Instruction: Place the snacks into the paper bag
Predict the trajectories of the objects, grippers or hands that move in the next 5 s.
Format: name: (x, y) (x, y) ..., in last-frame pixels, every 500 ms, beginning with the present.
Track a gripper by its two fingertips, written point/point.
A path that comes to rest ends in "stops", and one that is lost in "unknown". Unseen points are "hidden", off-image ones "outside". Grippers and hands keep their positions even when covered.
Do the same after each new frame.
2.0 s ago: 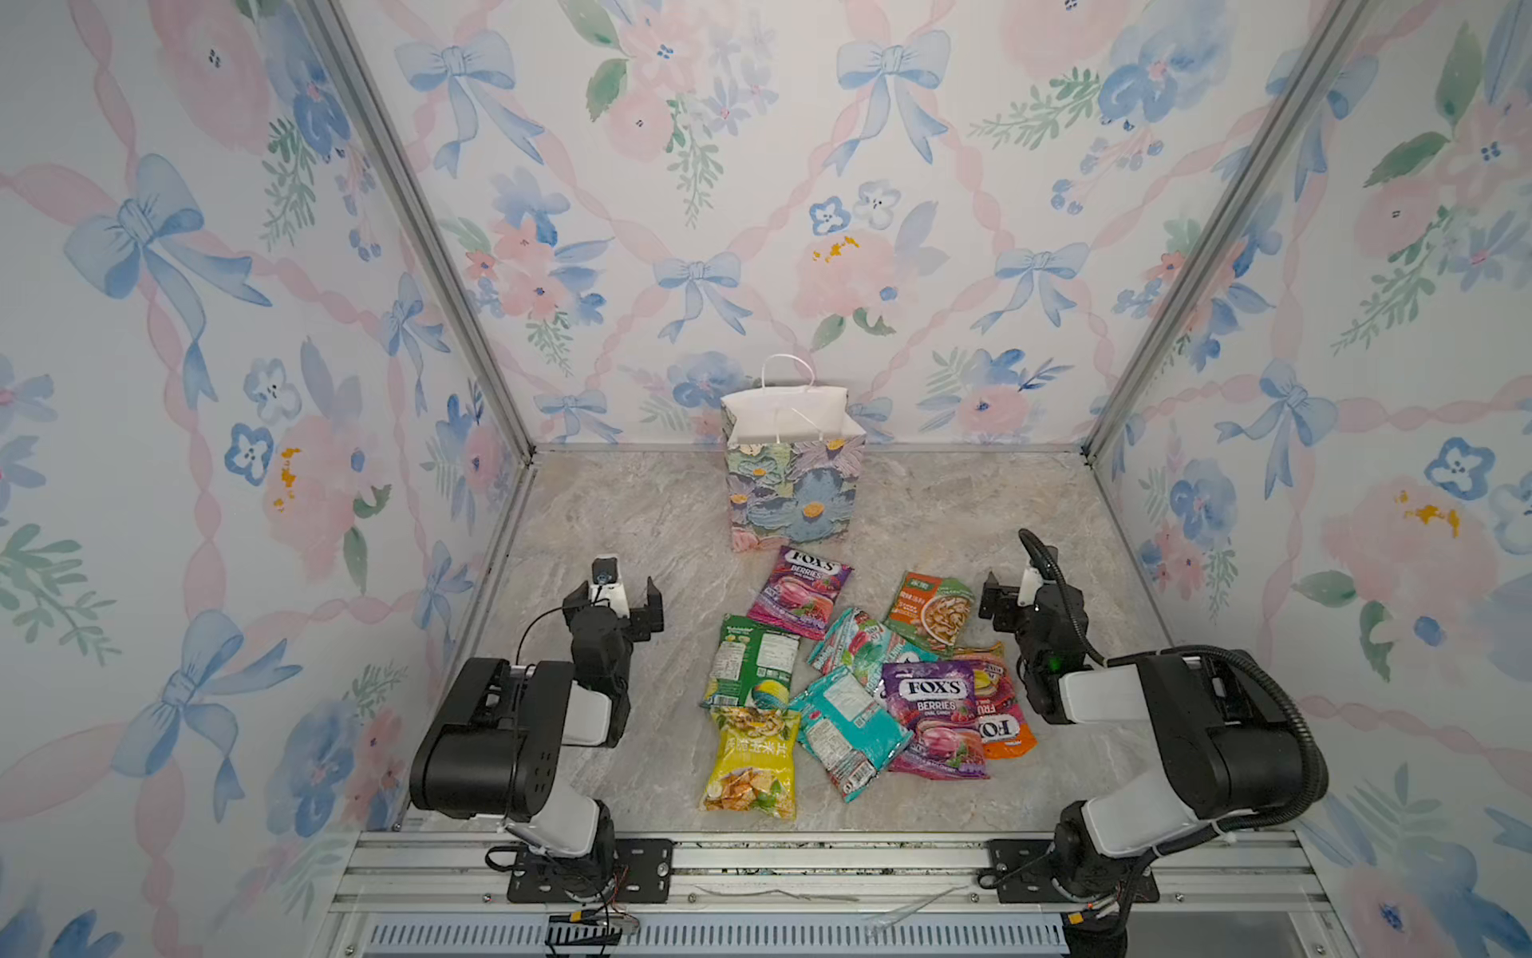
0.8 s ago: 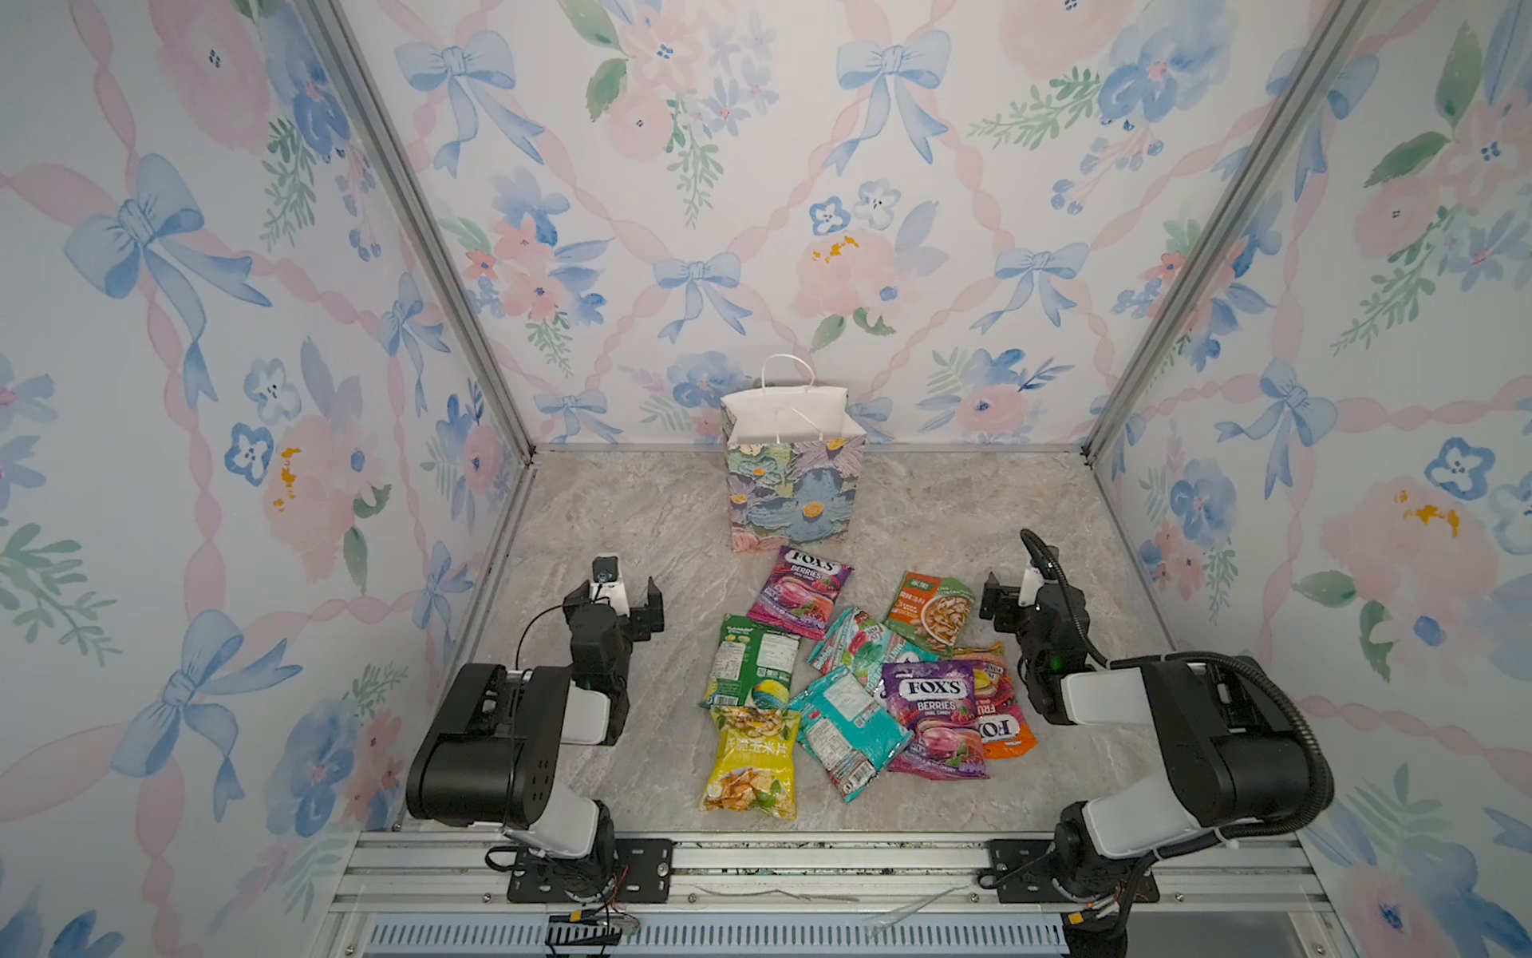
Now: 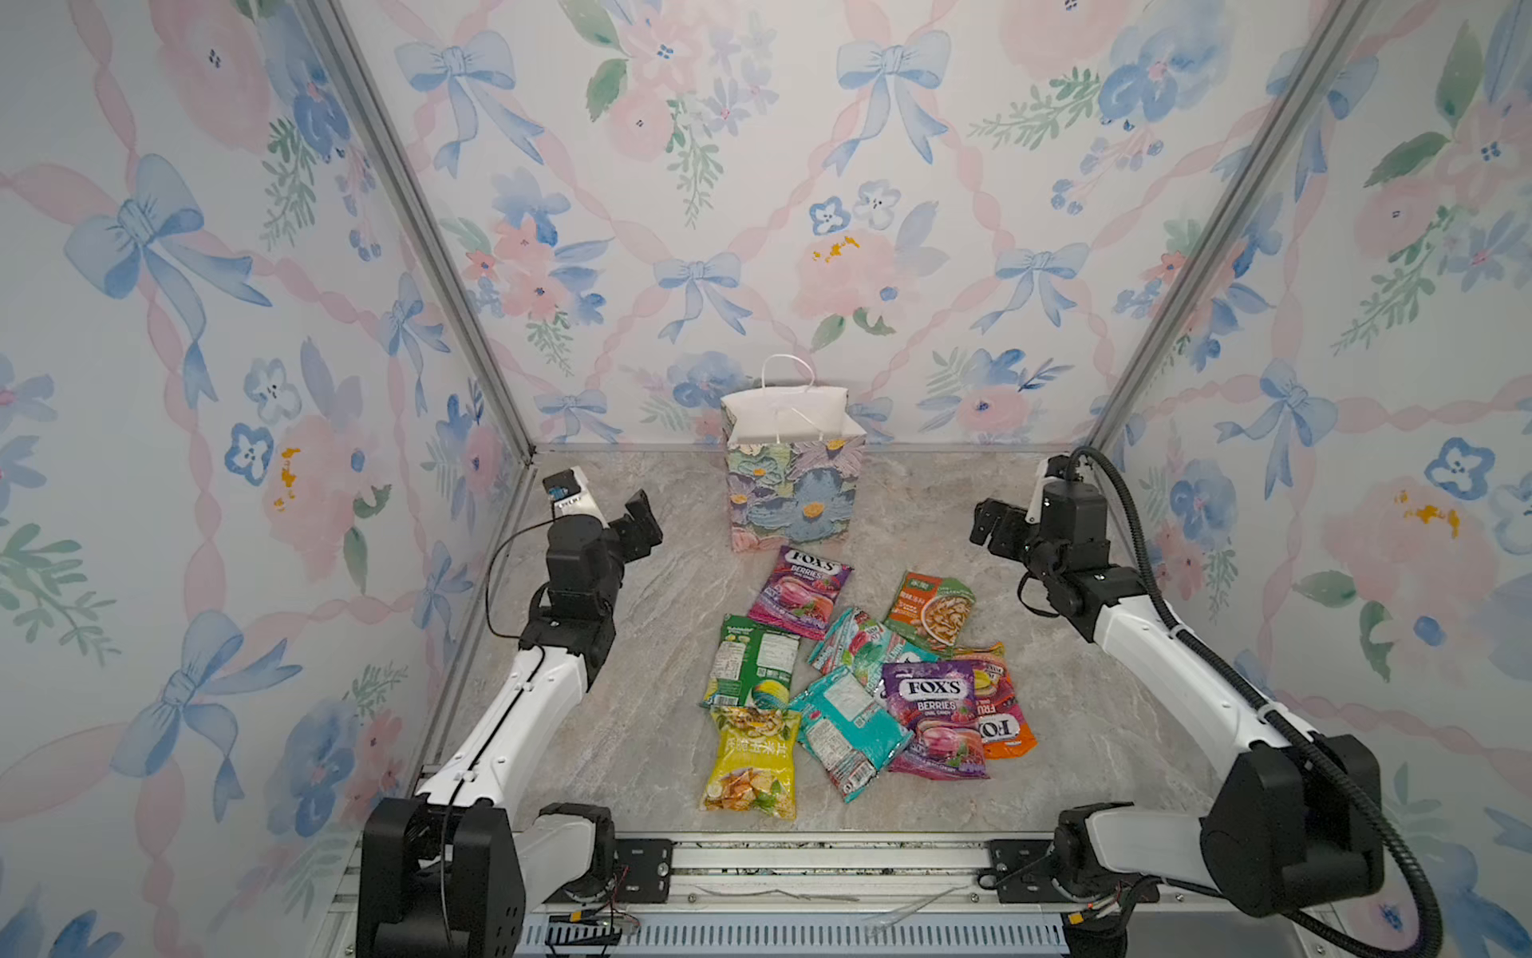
floral paper bag: (792, 467) (792, 467) (792, 467) (792, 467) (791, 467) (771, 466) (716, 492) (692, 530) (682, 546) stops
robot's left gripper: (594, 512)/(643, 494) (648, 433)/(683, 424) (702, 419)/(739, 415) (718, 430)/(746, 428) (728, 427)/(737, 426) (718, 433)/(718, 433) (671, 479)/(671, 479) (598, 541)/(646, 528) (585, 474)/(643, 469) (598, 469)/(644, 471) (614, 479)/(651, 483)
robot's right gripper: (978, 509)/(1034, 525) (946, 523)/(1004, 530) (927, 543)/(984, 544) (922, 546)/(979, 543) (925, 542)/(984, 540) (922, 545)/(980, 543) (894, 552)/(948, 548) (859, 532)/(911, 527) stops

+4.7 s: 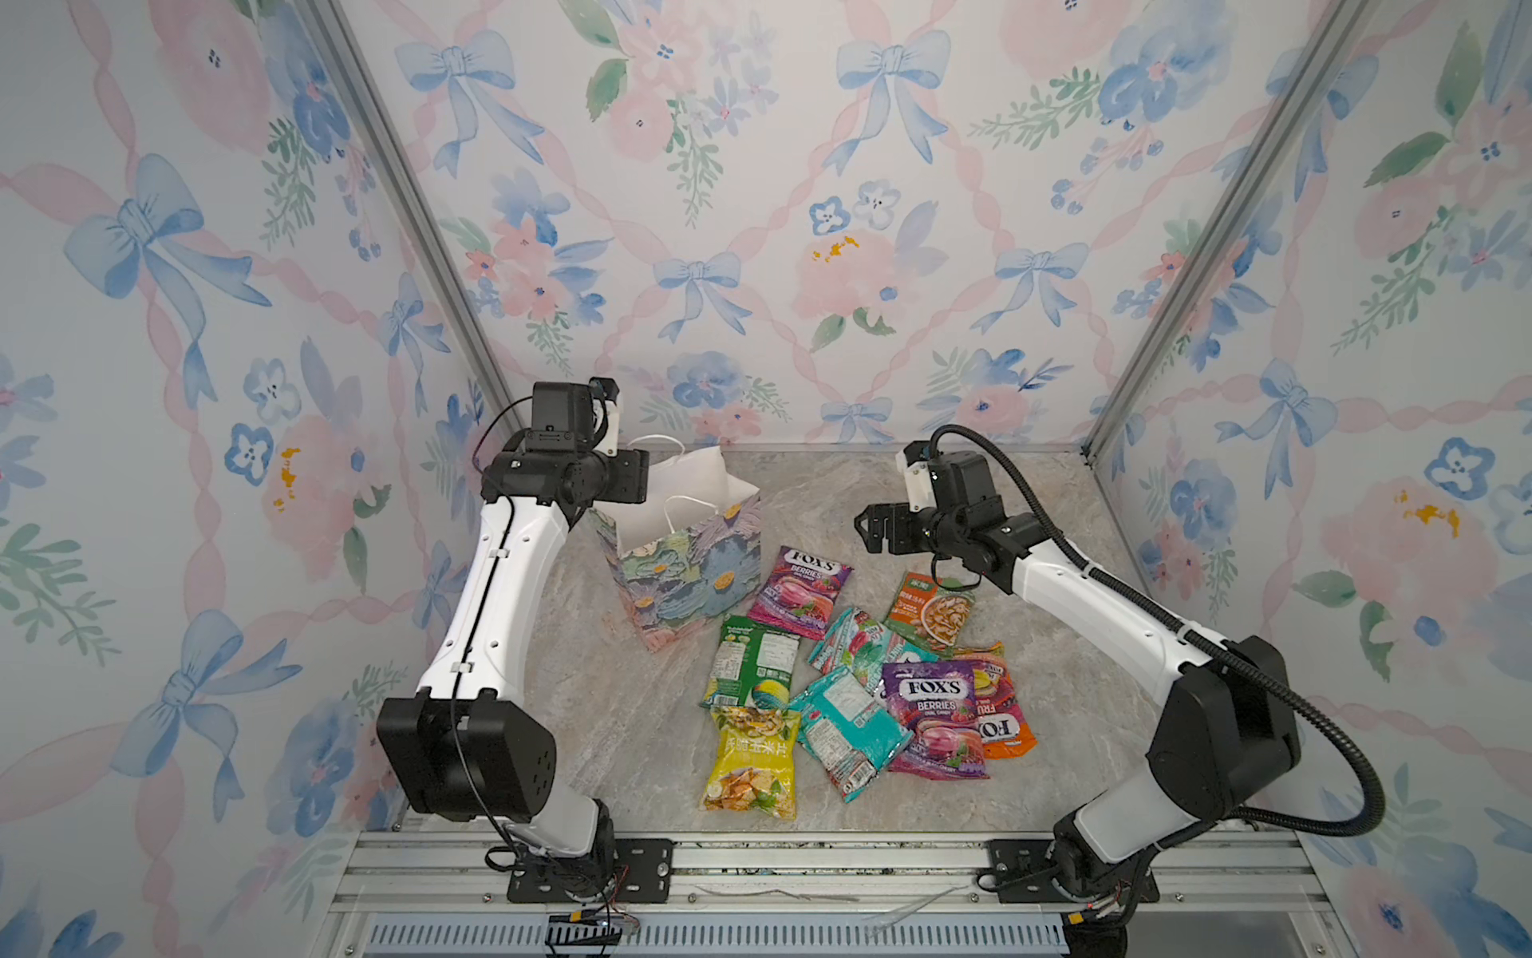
robot's left gripper: (602, 469)/(647, 472) (623, 479)/(647, 481) (635, 487)/(635, 487) (614, 493)/(654, 493) (650, 485)/(650, 485) stops
robot's right gripper: (856, 523)/(907, 519) (855, 523)/(906, 519) (853, 524)/(903, 521) (845, 528)/(893, 529) (848, 545)/(897, 555) (846, 606)/(897, 610) (907, 684)/(960, 692) (933, 716)/(980, 734) (935, 717)/(949, 723) (930, 716)/(963, 728) (932, 720)/(936, 721)

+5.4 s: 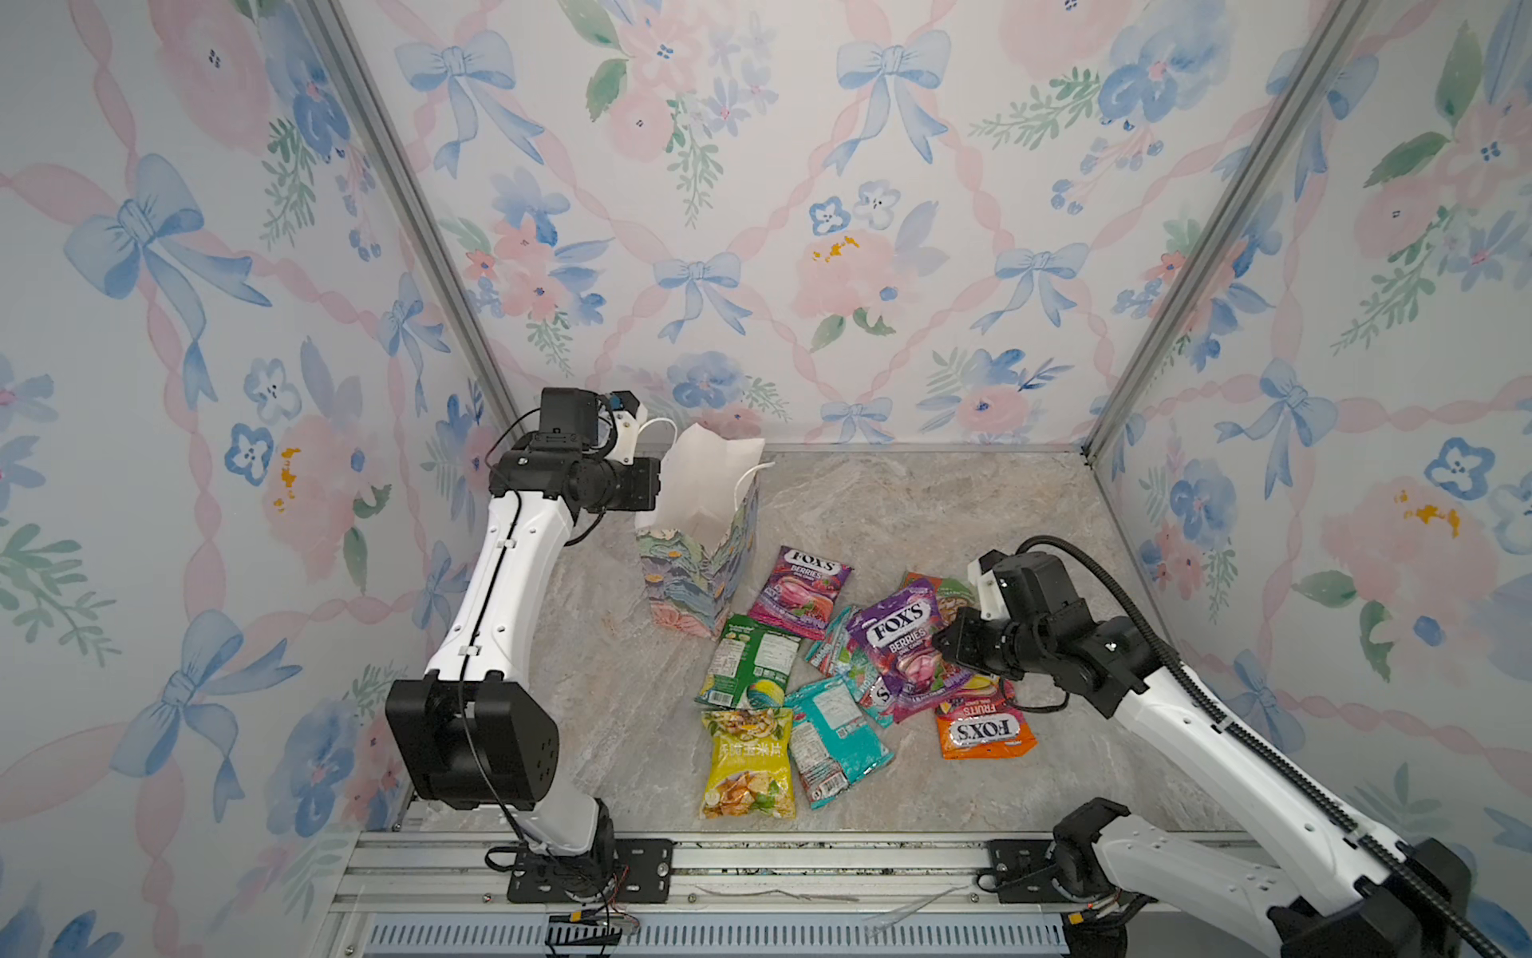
purple Fox's candy packet: (910, 649) (860, 523) (810, 396) (736, 365) (705, 418) (709, 429) (716, 427) (705, 417) (700, 425) (721, 458) (729, 466)
robot's right gripper: (933, 642)/(935, 643) (885, 517)/(886, 518) (840, 403)/(842, 403) (752, 370)/(754, 370) (715, 421)/(717, 421) (730, 433)/(732, 433) (742, 436)/(744, 436) (731, 414)/(733, 414) (713, 426)/(715, 426) (741, 468)/(742, 468) (750, 470)/(752, 471)

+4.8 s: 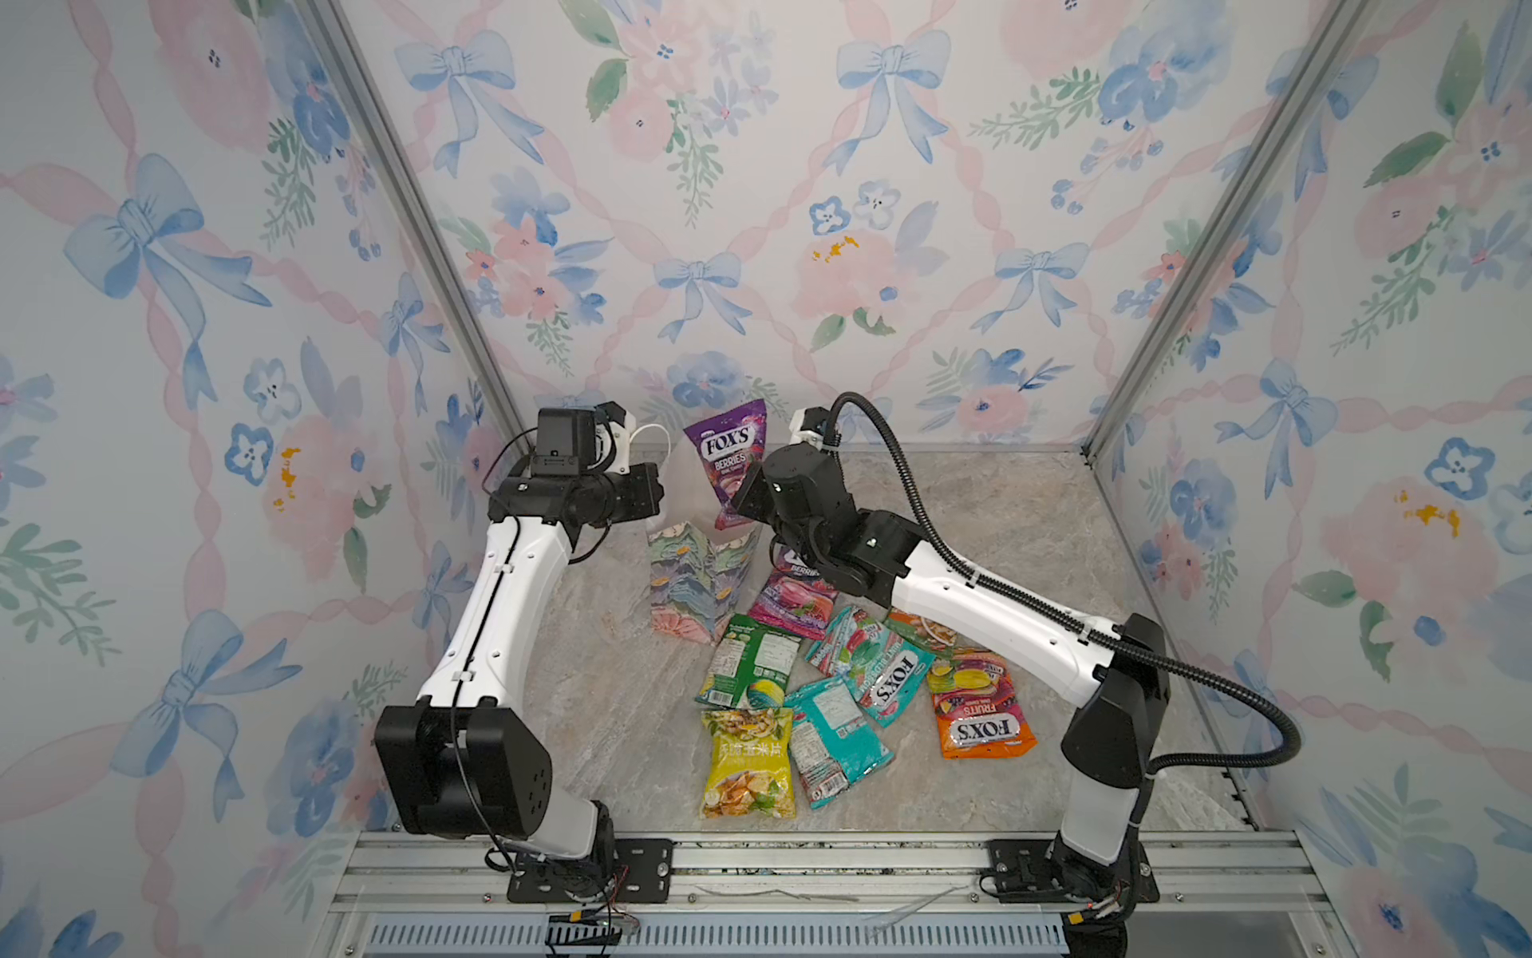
robot's right gripper: (750, 467)/(752, 467) (744, 474)/(745, 475) (734, 485)/(736, 486) (712, 477)/(741, 490) (693, 461)/(750, 465) (841, 525)/(897, 521) (840, 596)/(882, 596) (820, 581)/(853, 594) (812, 579)/(840, 594) (810, 576)/(826, 586) (815, 573)/(816, 574)

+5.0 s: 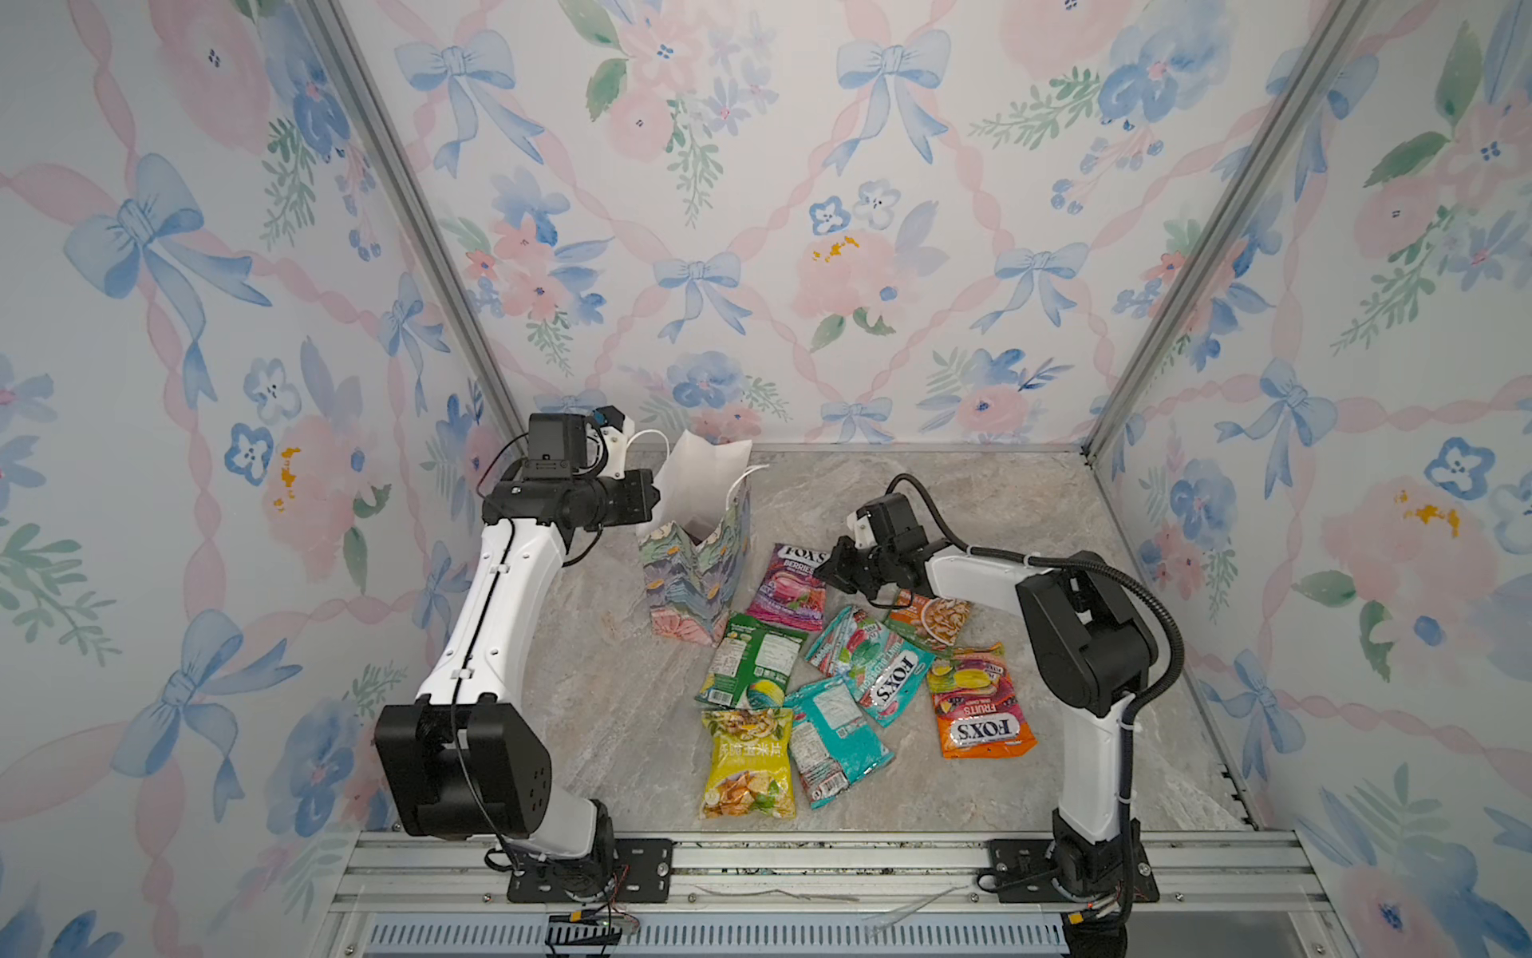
pink-purple Fox's candy packet: (795, 587) (815, 555) (838, 517) (839, 454) (820, 410) (769, 392) (720, 414) (711, 429) (713, 455) (706, 457) (710, 468)
robot's right gripper: (815, 573)/(816, 574) (832, 536)/(833, 537) (855, 499)/(856, 500) (862, 440)/(864, 440) (835, 389)/(836, 389) (777, 368)/(779, 368) (724, 402)/(726, 402) (713, 416)/(714, 416) (714, 439)/(715, 439) (705, 441)/(706, 441) (702, 461)/(704, 461)

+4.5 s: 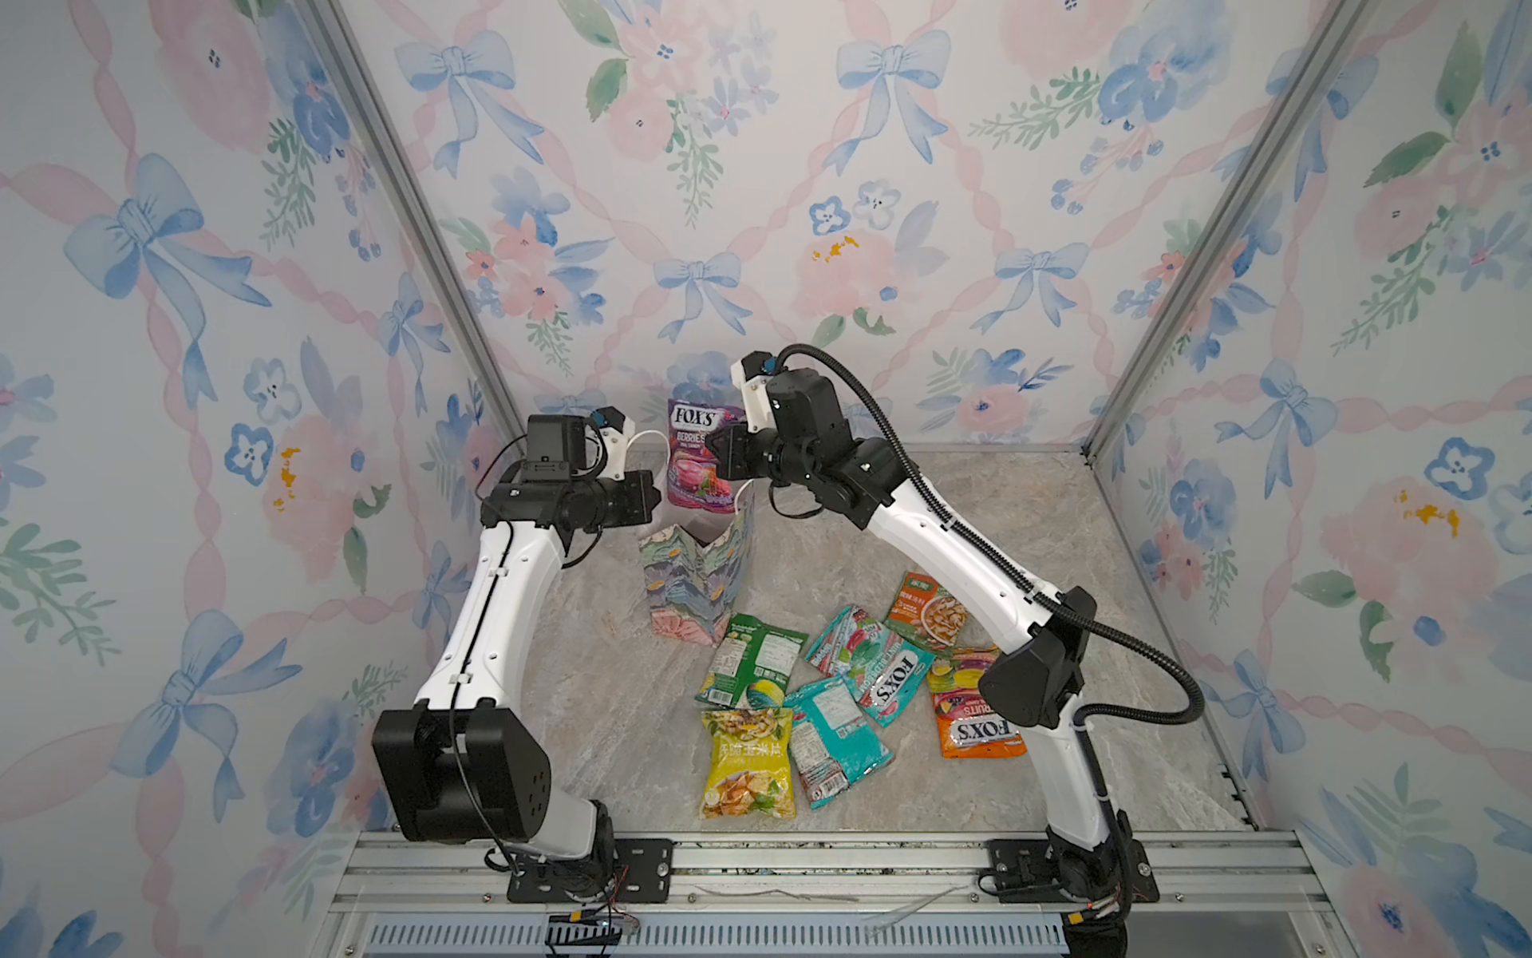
pink-purple Fox's candy packet: (706, 457) (710, 468) (713, 478) (714, 492) (706, 520) (701, 536) stops
robot's right gripper: (705, 441)/(706, 441) (702, 461)/(704, 461) (706, 469)/(707, 469) (692, 460)/(728, 461) (710, 438)/(758, 437) (813, 523)/(868, 515) (846, 616)/(894, 617) (842, 711)/(881, 716) (839, 728)/(876, 735) (848, 732)/(861, 736) (860, 709)/(863, 710)

